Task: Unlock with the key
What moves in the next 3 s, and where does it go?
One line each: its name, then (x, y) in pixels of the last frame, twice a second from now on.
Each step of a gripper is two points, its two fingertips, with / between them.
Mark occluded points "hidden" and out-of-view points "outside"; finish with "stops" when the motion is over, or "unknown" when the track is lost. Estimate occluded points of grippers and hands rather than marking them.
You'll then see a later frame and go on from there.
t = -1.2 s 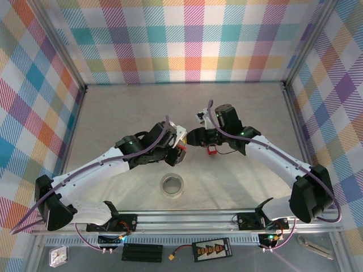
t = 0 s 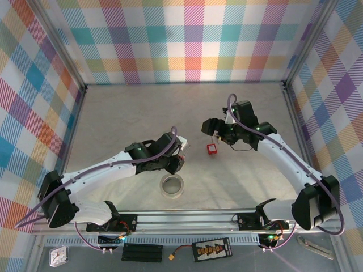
red padlock with key: (183, 155) (182, 155) (181, 154) (179, 153) (176, 150) stops
robot's left gripper: (175, 159)/(180, 162) (186, 157)/(191, 160) (185, 157)/(189, 157) (175, 152)/(181, 153) (163, 145)/(183, 143) (101, 142)/(121, 134) (114, 140)/(133, 137)
robot's right gripper: (202, 130)/(215, 136) (209, 138)/(225, 143) (211, 138)/(228, 144) (211, 138)/(228, 144) (217, 140)/(235, 144) (251, 145)/(271, 149) (242, 133)/(260, 134)

